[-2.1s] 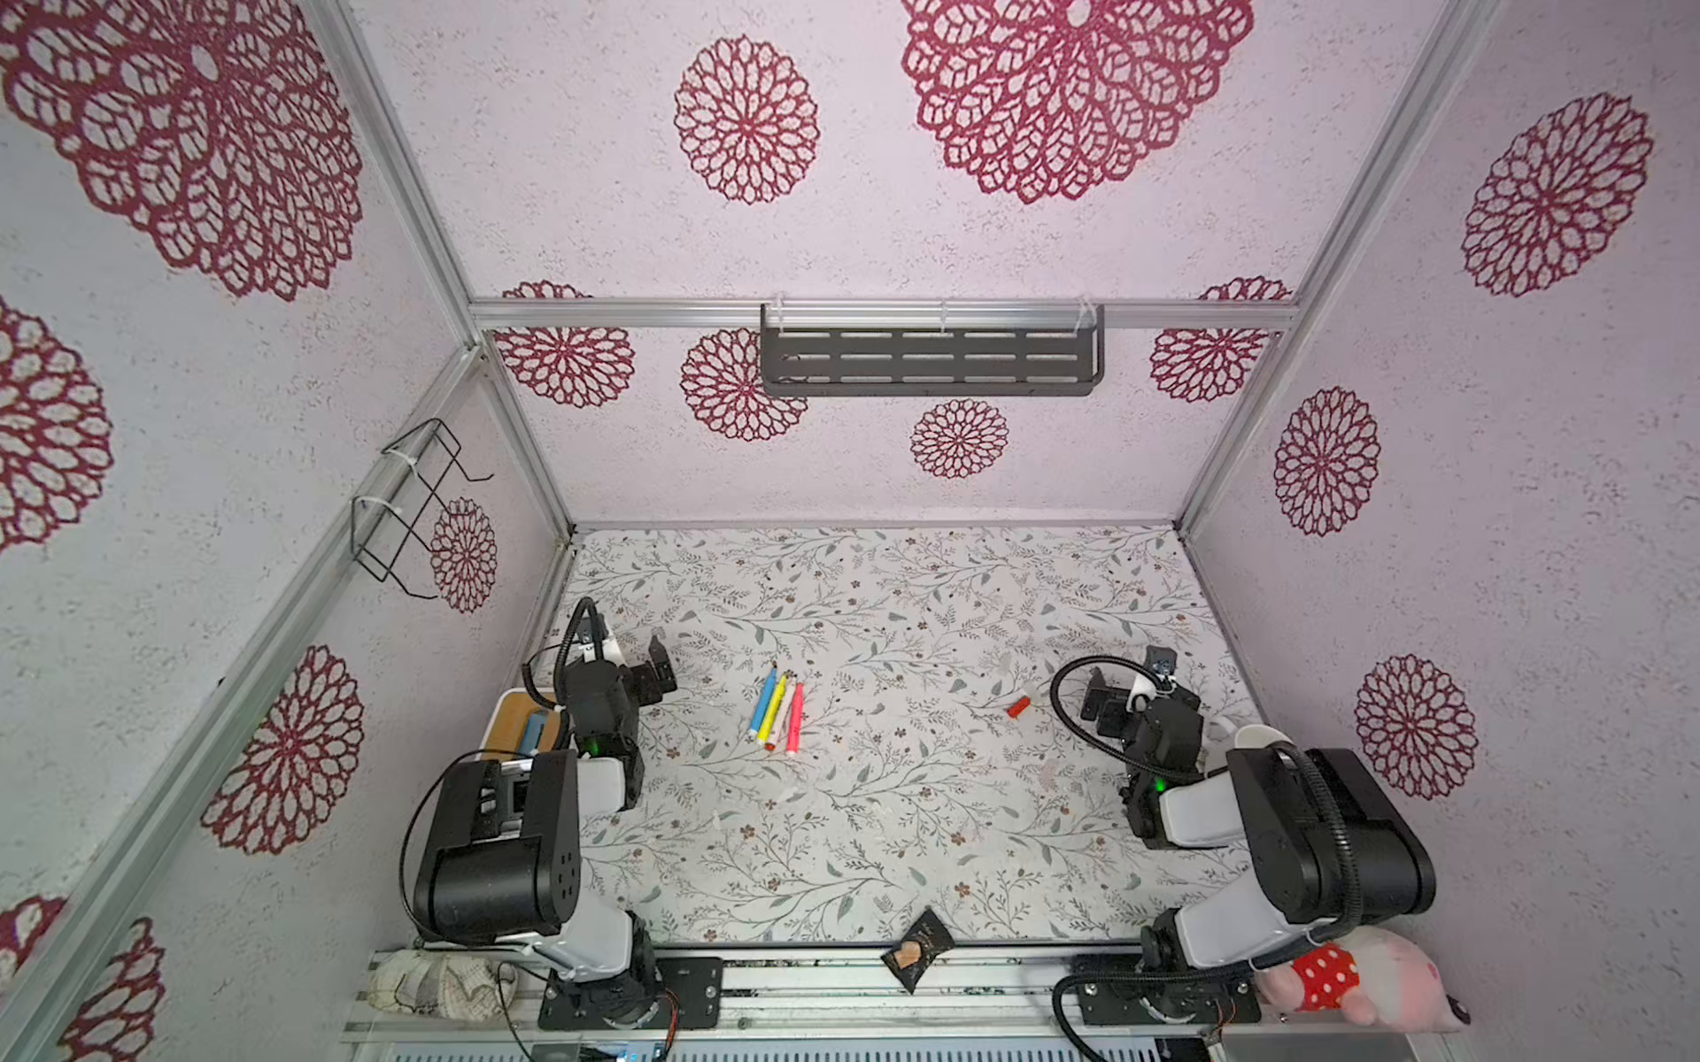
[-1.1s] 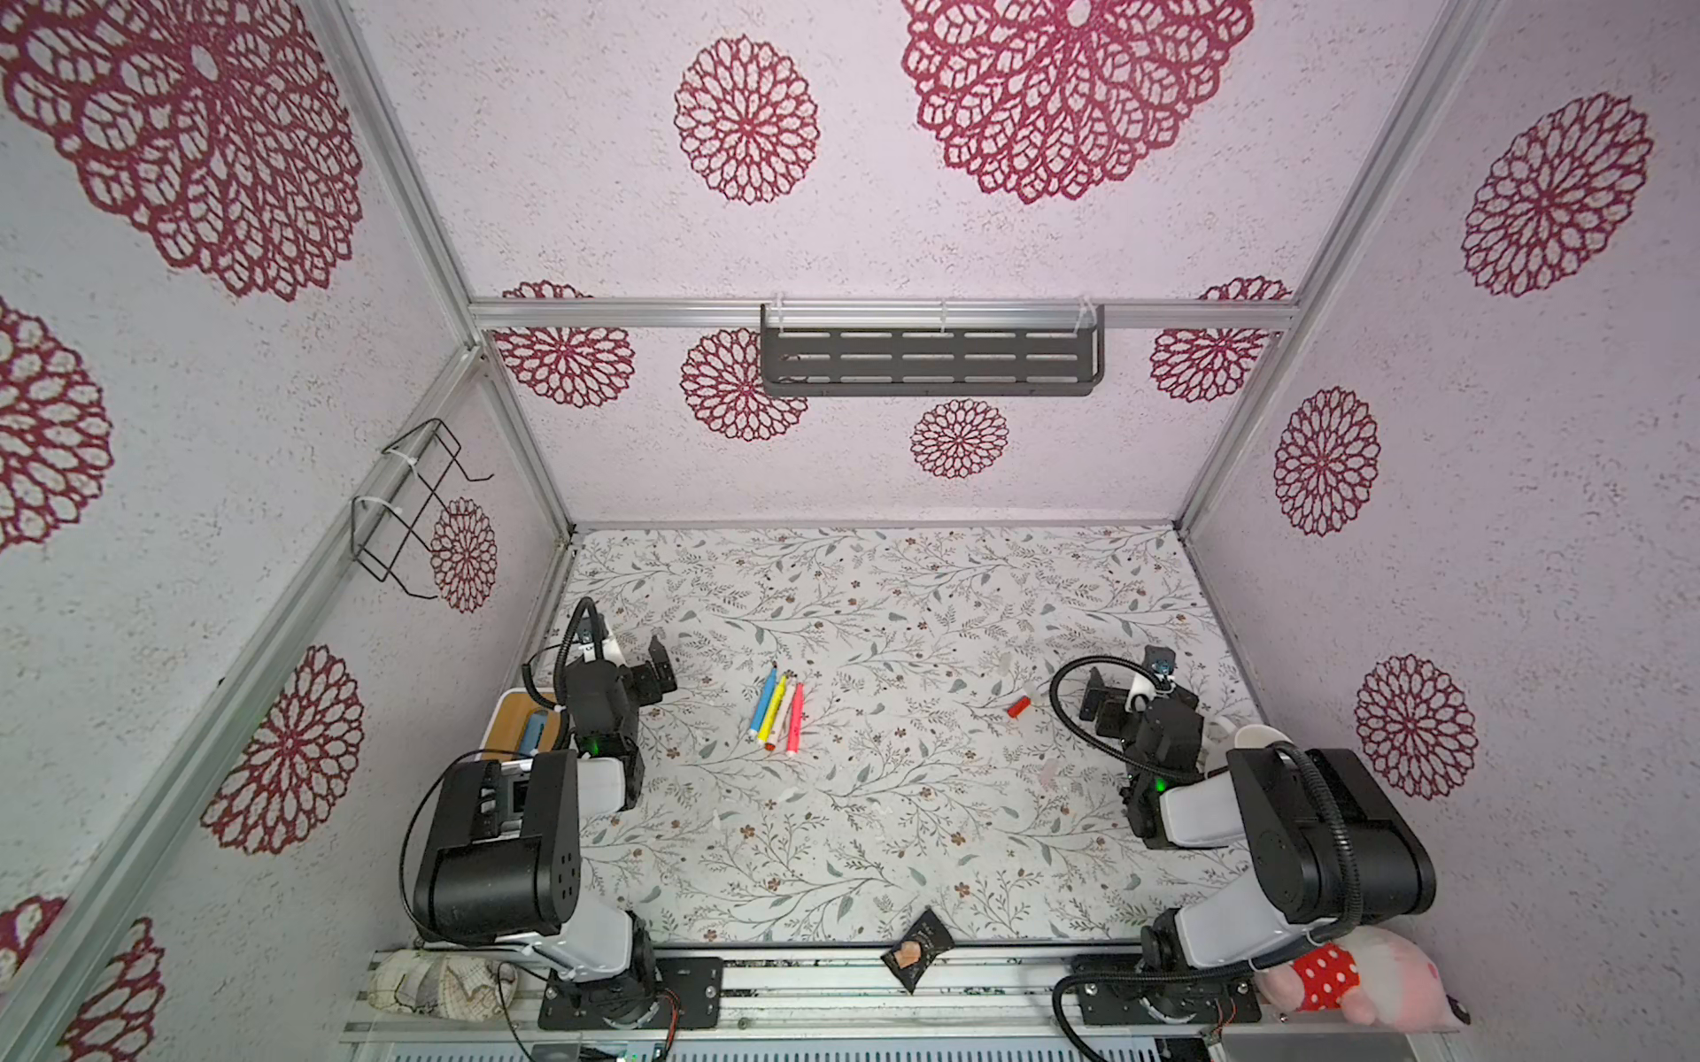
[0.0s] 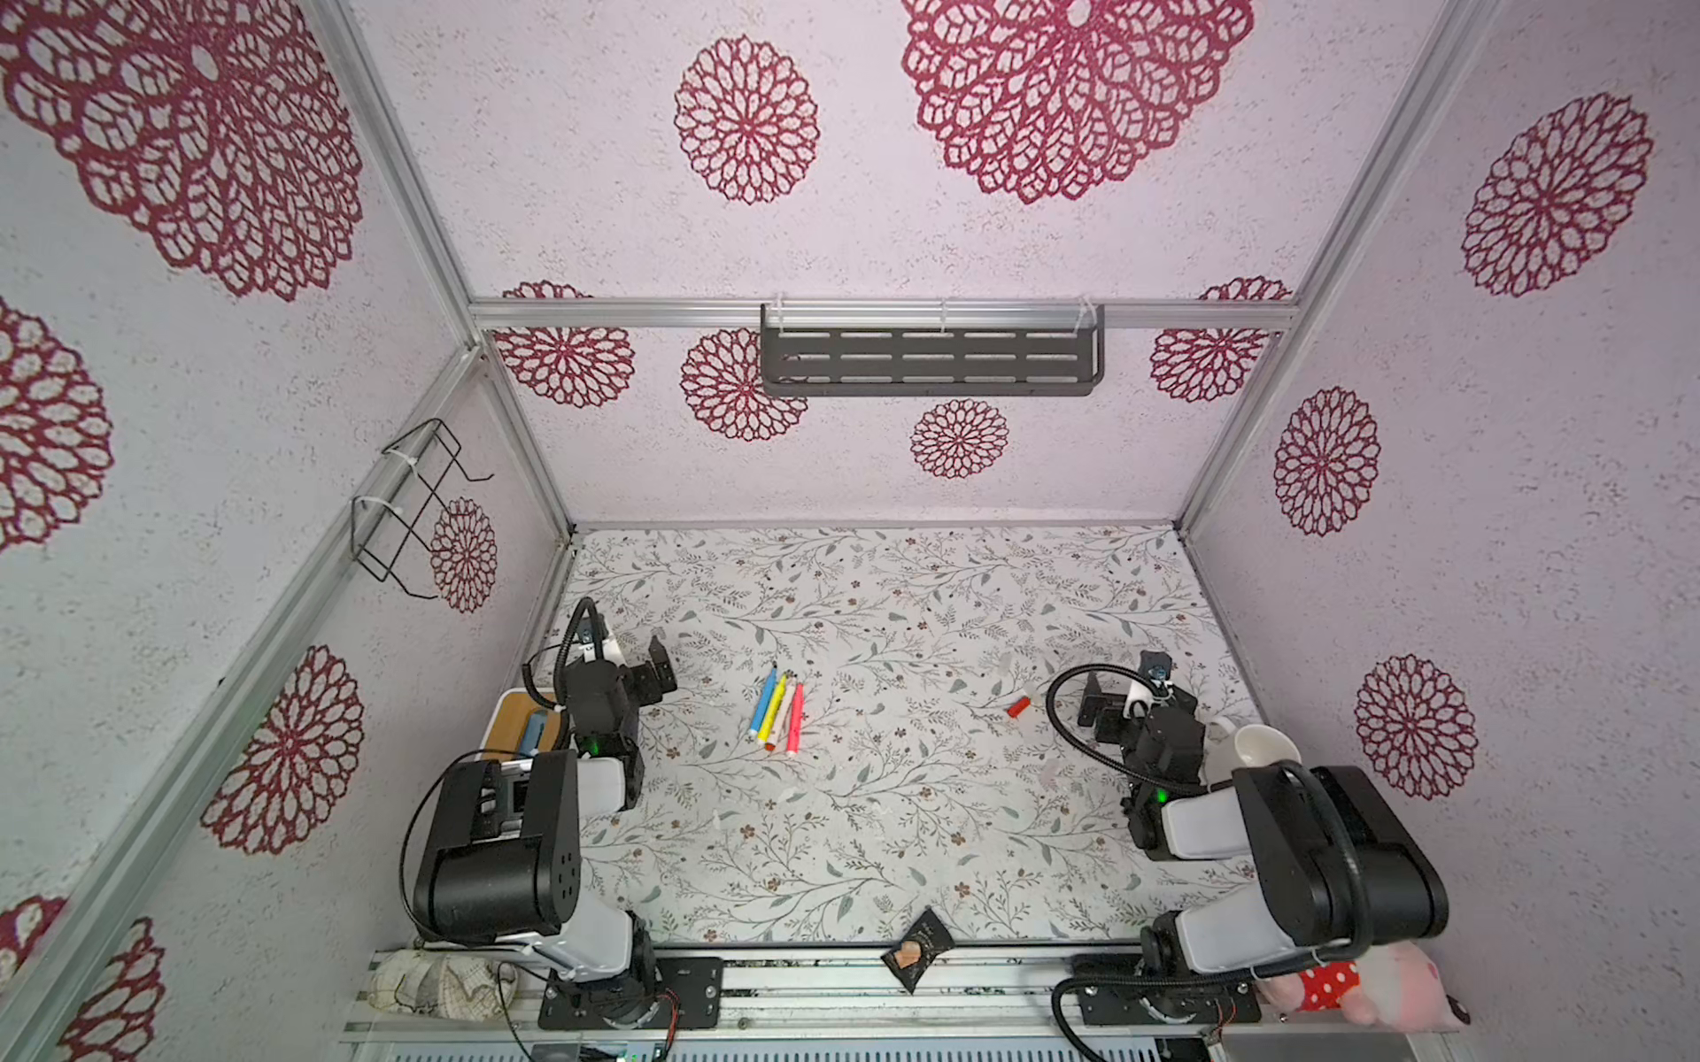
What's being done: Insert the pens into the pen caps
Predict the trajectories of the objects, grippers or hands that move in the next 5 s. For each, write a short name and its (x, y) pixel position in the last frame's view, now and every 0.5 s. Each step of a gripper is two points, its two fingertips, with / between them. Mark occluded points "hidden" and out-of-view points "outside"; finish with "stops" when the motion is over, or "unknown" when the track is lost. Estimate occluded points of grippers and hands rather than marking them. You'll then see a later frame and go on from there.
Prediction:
robot's left gripper: (588, 658)/(653, 642) (535, 619)/(605, 586) (655, 676)/(719, 639) (737, 731)/(804, 721) (763, 734)/(829, 728) (766, 730)/(818, 723) (788, 719)/(832, 715) (791, 716)/(830, 712) (787, 722)/(823, 719) (784, 725)/(818, 723) (788, 735)/(816, 732)
robot's right gripper: (1093, 673)/(1160, 679) (1139, 565)/(1205, 592) (1084, 613)/(1146, 645) (1041, 692)/(1105, 714) (1036, 708)/(1100, 730) (1013, 677)/(1075, 698) (1016, 686)/(1078, 709) (1015, 684)/(1075, 708) (1009, 683)/(1067, 707) stops

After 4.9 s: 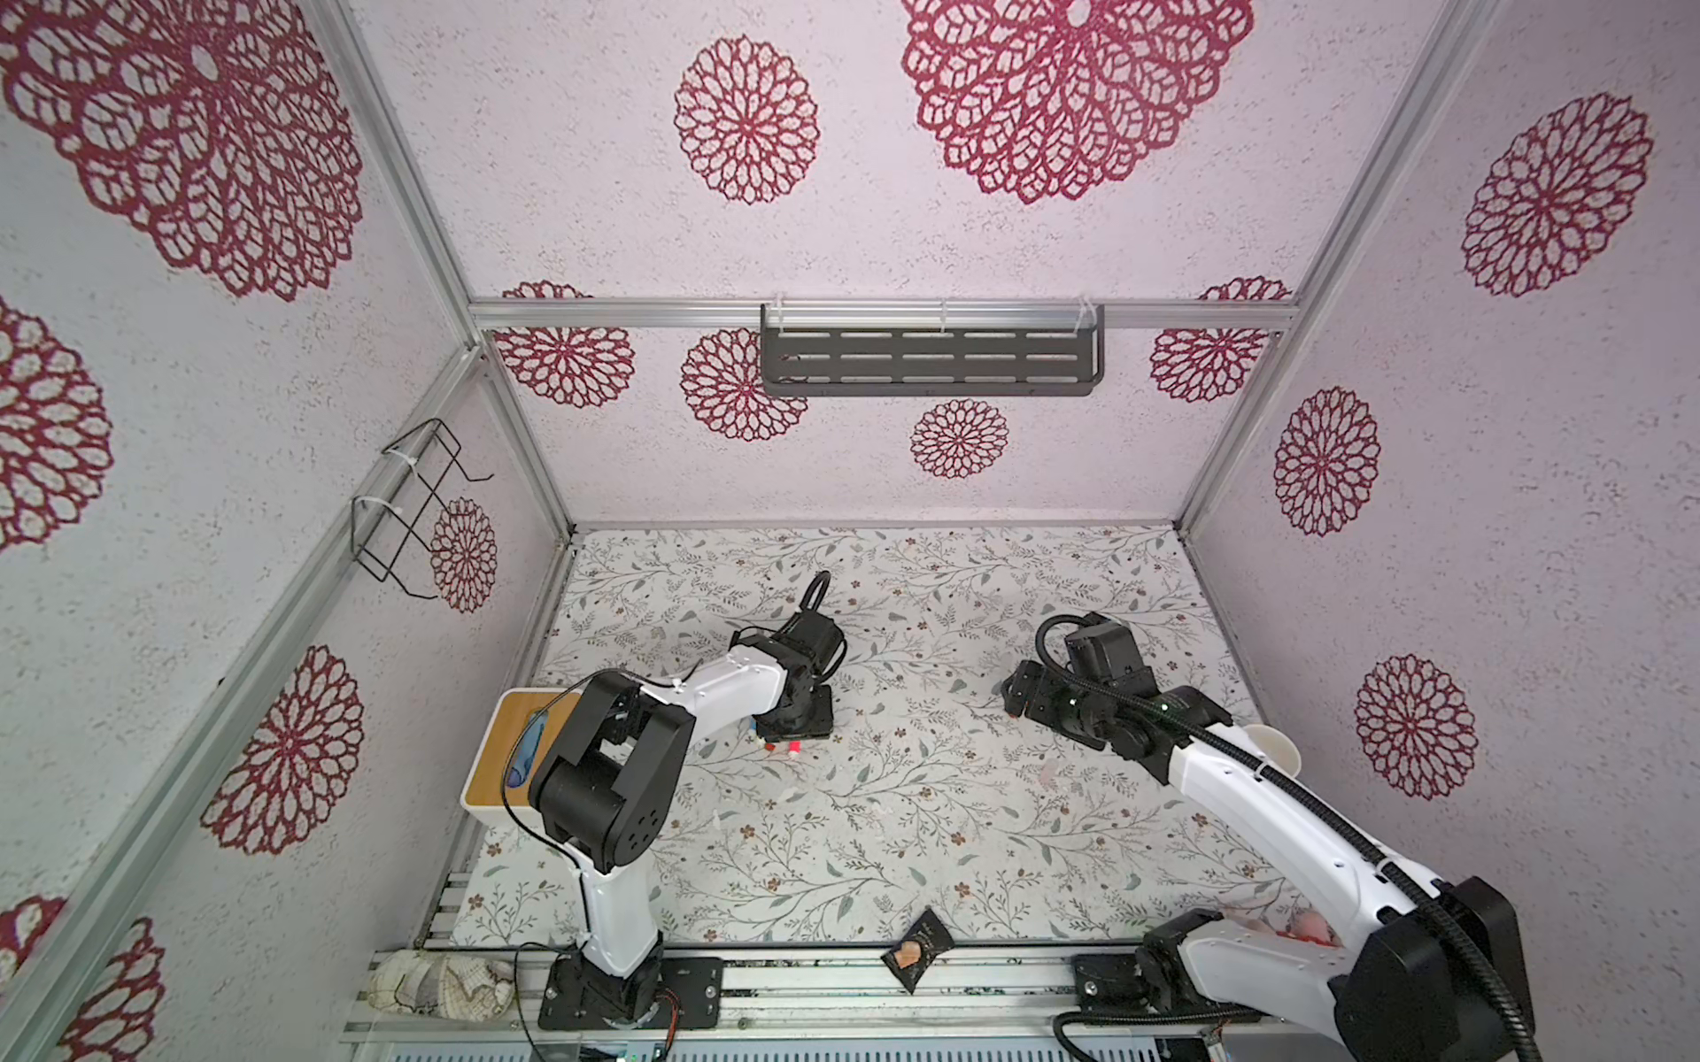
pink highlighter pen: (794, 717) (800, 717) (813, 717) (854, 725) (887, 726) (896, 720) (902, 720) (910, 719) stops
robot's left gripper: (787, 732)/(816, 729) (791, 735)/(815, 733) (808, 734)/(817, 734) (847, 762)/(856, 763) (878, 753)/(887, 755) (889, 738)/(897, 739) (897, 737)/(905, 738) (905, 736)/(912, 738) (907, 738)/(915, 740) (903, 740)/(934, 747) (912, 739)/(938, 746)
robot's right gripper: (1004, 684)/(1056, 708) (1003, 686)/(1054, 709) (1002, 683)/(1053, 706) (986, 699)/(1032, 719) (959, 698)/(994, 712) (924, 707)/(953, 716) (897, 704)/(924, 710) (895, 701)/(914, 707) stops

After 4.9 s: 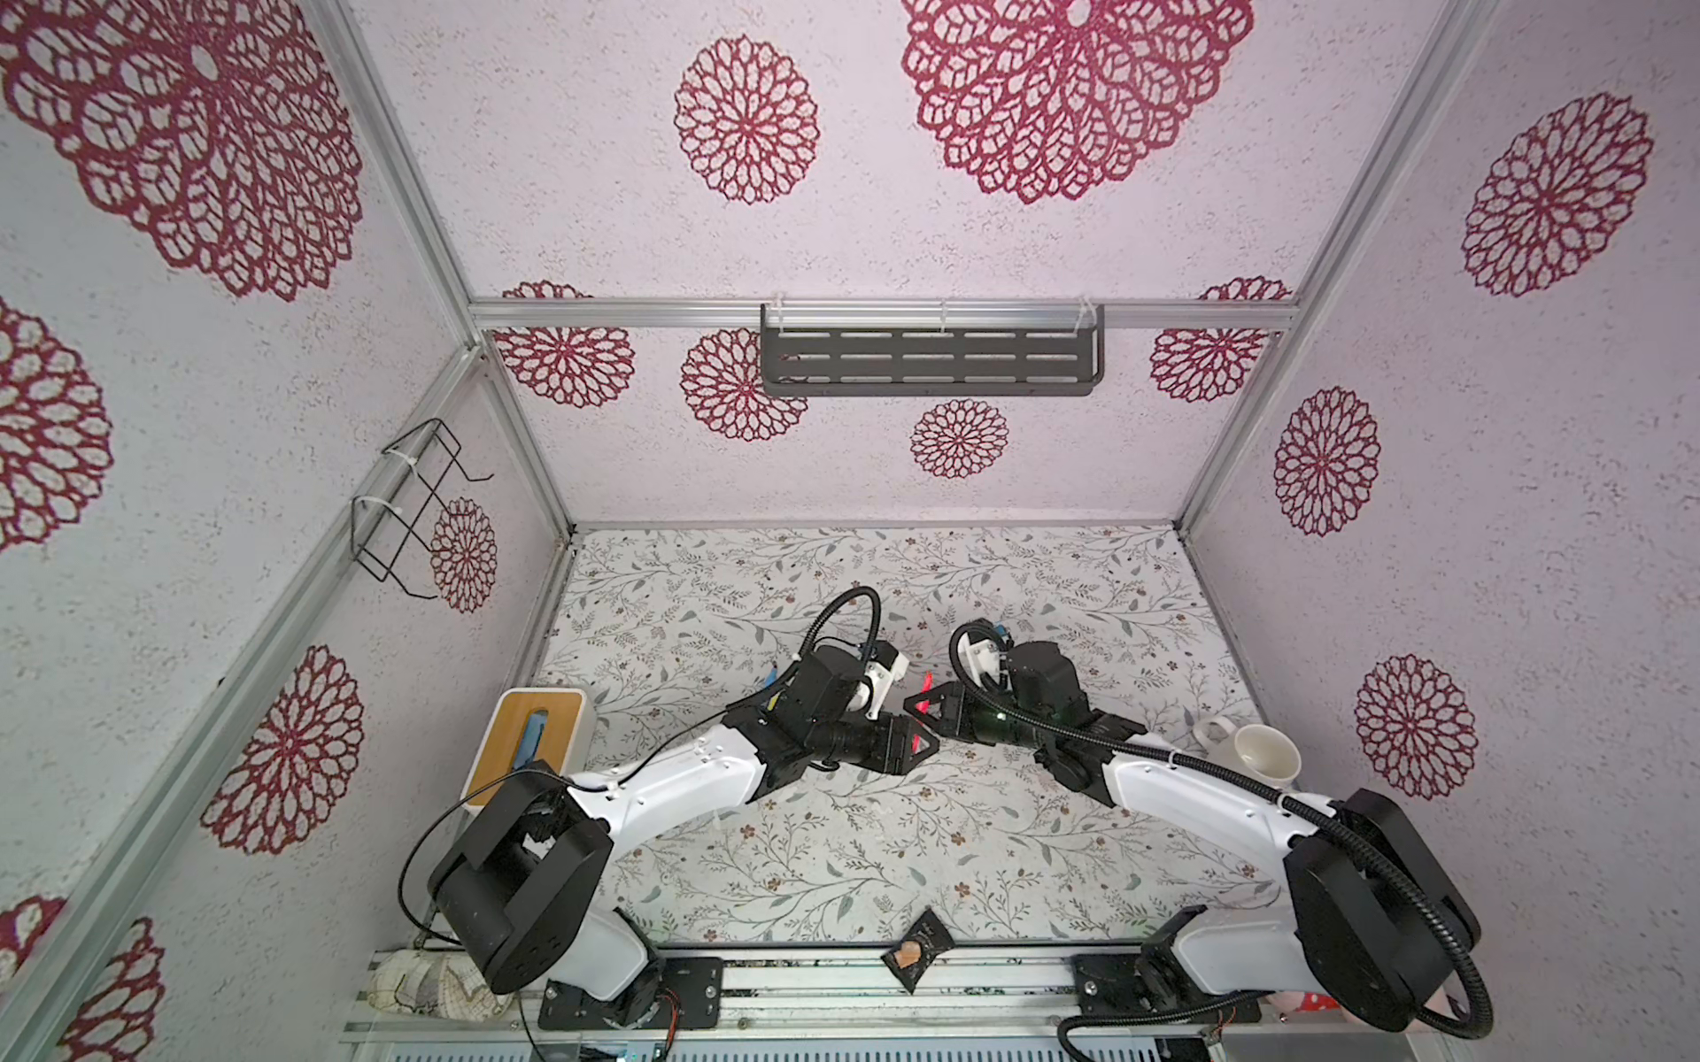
robot's right gripper: (906, 701)/(910, 703) (904, 695)/(908, 696) (903, 694)/(908, 695) (903, 694)/(908, 696) (906, 694)/(911, 696) (935, 680)/(963, 691) (1024, 694)/(1054, 712) (1038, 729)/(1067, 747) (1039, 755)/(1063, 769) stops

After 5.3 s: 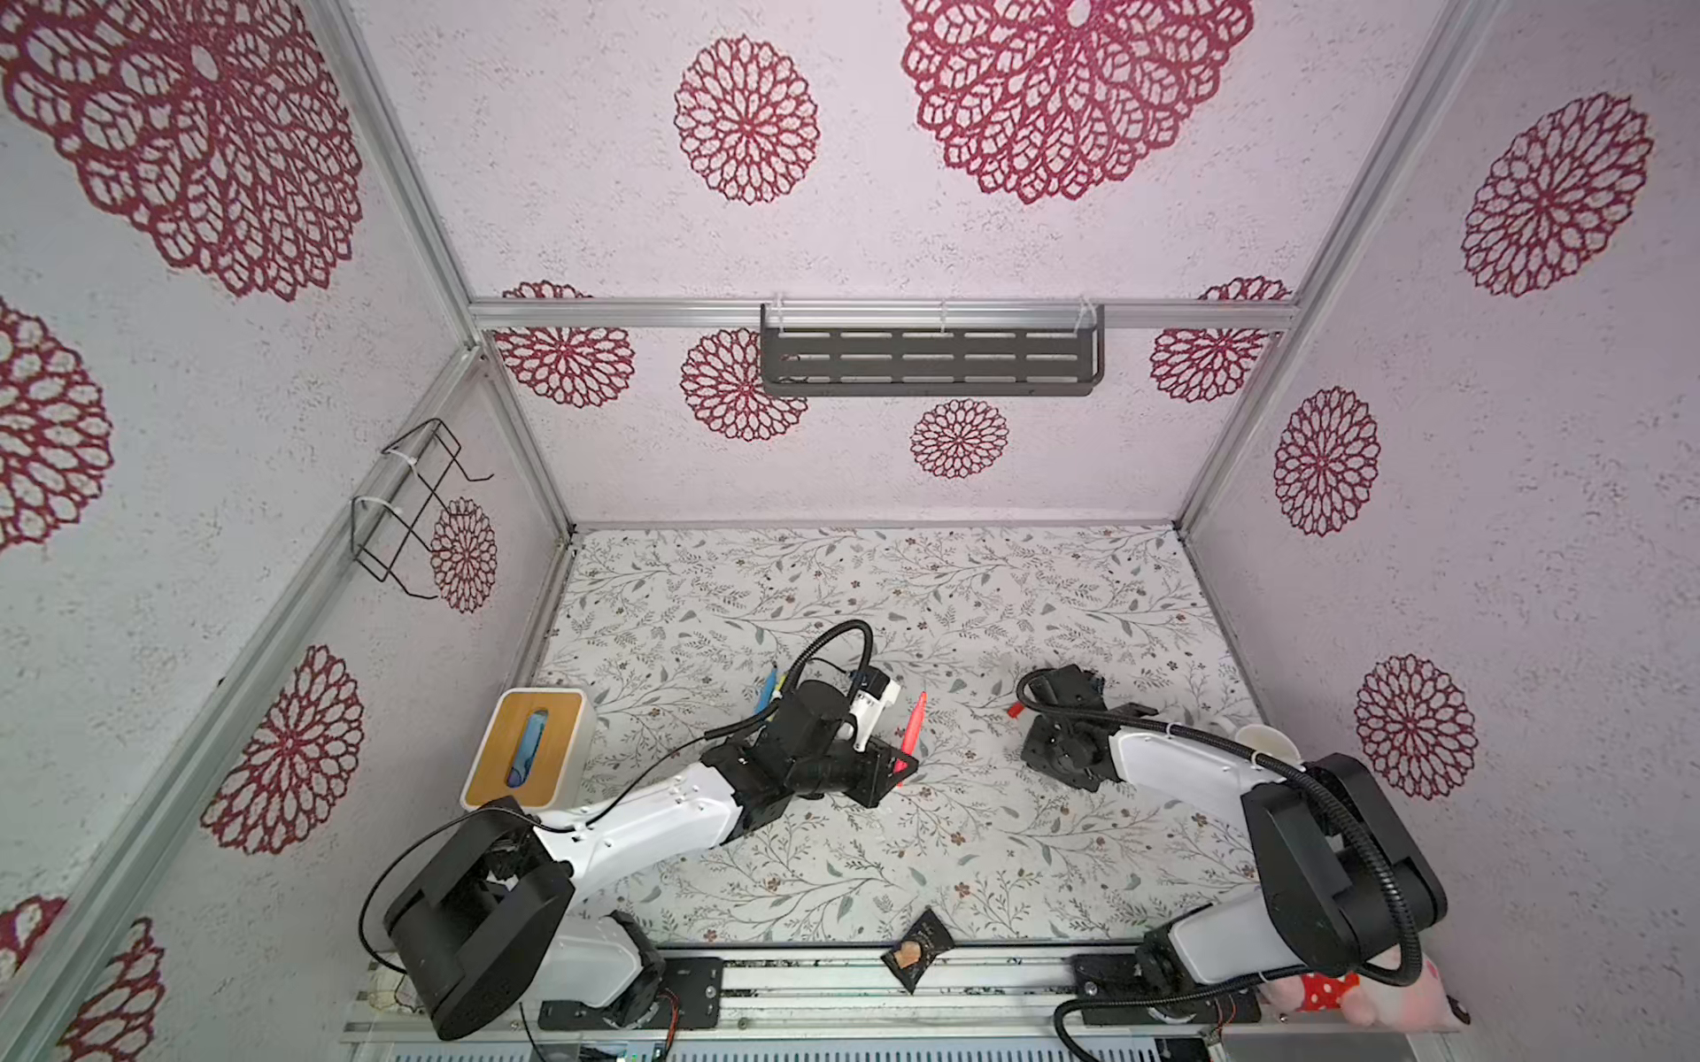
pink highlighter pen: (911, 733) (913, 730) (911, 730) (913, 730) (927, 739) (943, 747) (956, 749) stops
robot's left gripper: (908, 763)/(916, 767) (910, 758)/(919, 763) (907, 759)/(915, 764) (908, 758)/(916, 762) (921, 763)/(929, 768) (939, 787)/(948, 792) (957, 771)/(965, 776) stops
robot's right gripper: (1036, 751)/(1054, 760) (1034, 756)/(1051, 762) (1037, 759)/(1046, 762) (1027, 740)/(1035, 743) (1018, 685)/(1025, 688) (1006, 644)/(1012, 646) (997, 651)/(1002, 653) (990, 654)/(995, 656) (983, 655)/(988, 657) stops

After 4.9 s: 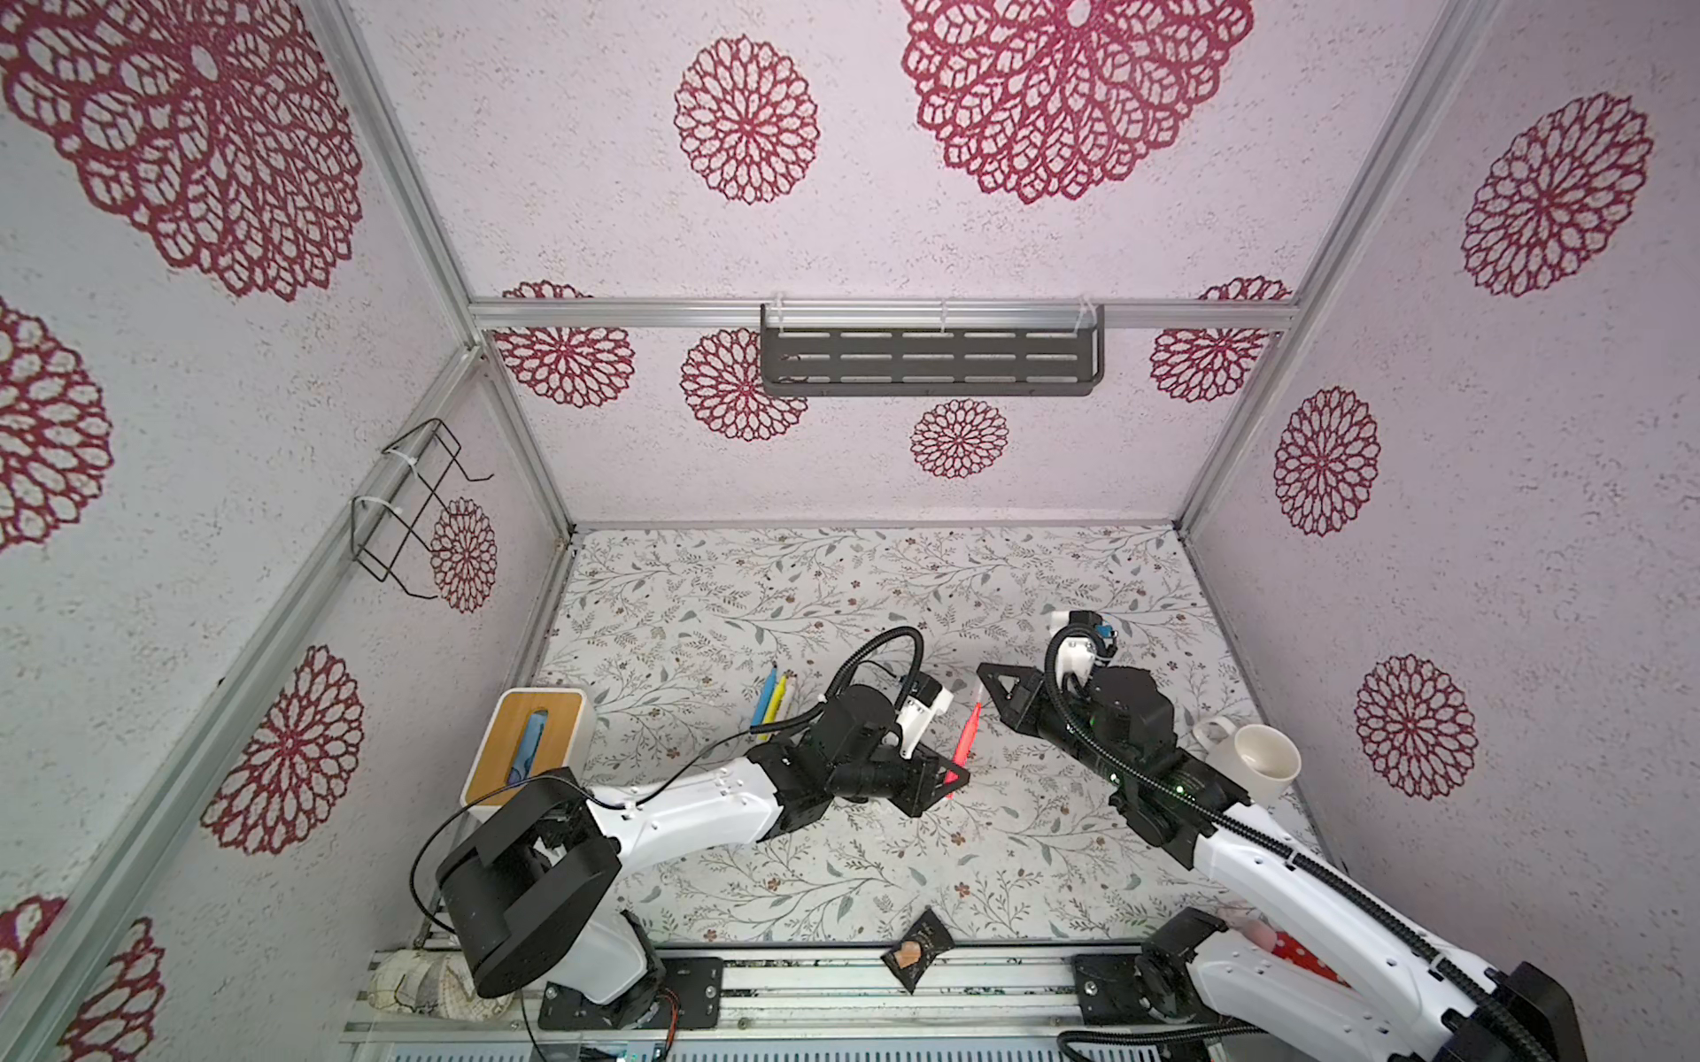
pink highlighter pen: (962, 746) (962, 741) (966, 738) (962, 738) (952, 725) (938, 696) (932, 699) (931, 708) stops
translucent pen cap: hidden hidden (980, 688) (971, 689) (957, 677) (943, 648) (939, 652) (939, 663) (941, 674) stops
robot's left gripper: (958, 773)/(966, 778) (961, 766)/(969, 771) (964, 763)/(972, 768) (965, 765)/(972, 770) (959, 754)/(965, 760) (949, 717)/(955, 723) (934, 714)/(941, 721) (940, 727)/(948, 735) stops
robot's right gripper: (980, 668)/(984, 670) (979, 672)/(984, 673) (980, 675)/(984, 676) (969, 675)/(972, 674) (963, 670)/(965, 667) (941, 711)/(950, 692) (956, 686)/(977, 661) (929, 626)/(957, 612) (923, 629)/(944, 618) (919, 642)/(933, 634) (919, 647)/(924, 644)

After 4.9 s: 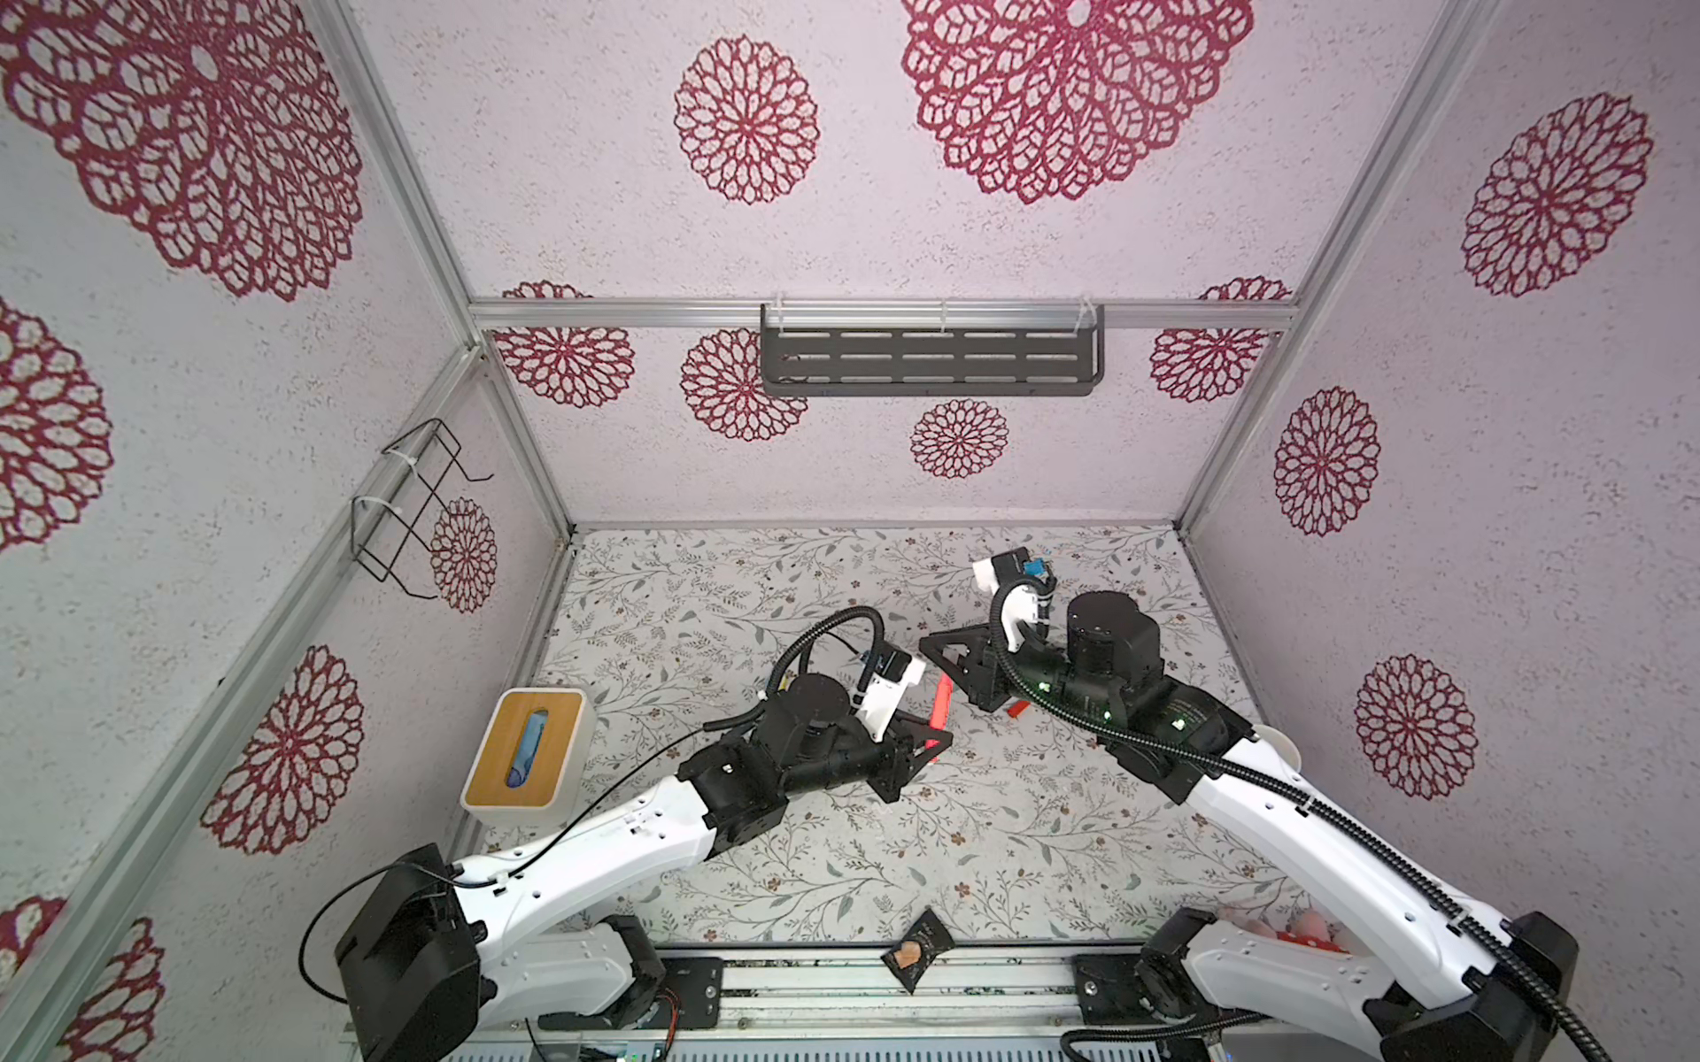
pink highlighter pen: (938, 717) (922, 735) (914, 733) (906, 737) (898, 738) (892, 737) (887, 735) (887, 733) (884, 735) (877, 728) (842, 653)
translucent pen cap: (946, 680) (930, 698) (922, 698) (914, 700) (906, 701) (901, 700) (898, 698) (897, 696) (892, 698) (884, 690) (839, 611)
robot's left gripper: (942, 733)/(950, 740) (924, 747)/(932, 753) (915, 746)/(921, 751) (908, 747)/(915, 752) (899, 746)/(905, 751) (893, 743)/(899, 747) (890, 741)/(896, 745) (889, 737)/(894, 741) (887, 737)/(892, 741) (884, 728)/(889, 732) (851, 664)/(859, 668)
robot's right gripper: (922, 644)/(927, 641) (910, 662)/(915, 659) (903, 661)/(908, 658) (899, 663)/(905, 661) (890, 662)/(896, 661) (888, 661)/(894, 660) (886, 661)/(892, 660) (884, 657)/(890, 657) (879, 661)/(886, 661) (872, 659)/(886, 656) (890, 718)/(920, 693)

